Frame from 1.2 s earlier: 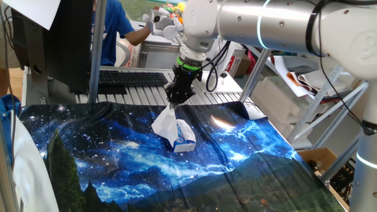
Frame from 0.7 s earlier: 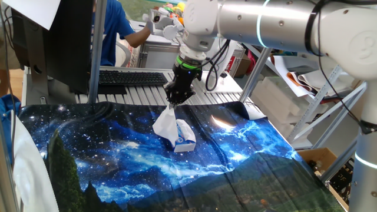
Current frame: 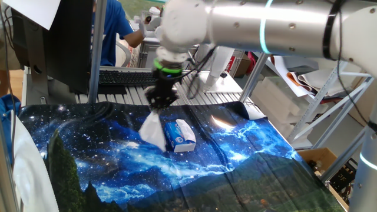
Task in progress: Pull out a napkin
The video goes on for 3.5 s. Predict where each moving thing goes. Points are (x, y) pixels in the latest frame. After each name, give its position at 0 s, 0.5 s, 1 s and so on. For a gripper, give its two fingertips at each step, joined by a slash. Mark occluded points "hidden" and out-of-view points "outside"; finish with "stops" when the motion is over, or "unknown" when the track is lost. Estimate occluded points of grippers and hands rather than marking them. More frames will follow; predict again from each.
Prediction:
white napkin: (153, 131) (142, 140) (139, 160) (137, 172) stops
black robot gripper: (154, 112)/(157, 113) (144, 118)/(150, 119) (137, 122)/(154, 123) (133, 120)/(157, 122) stops

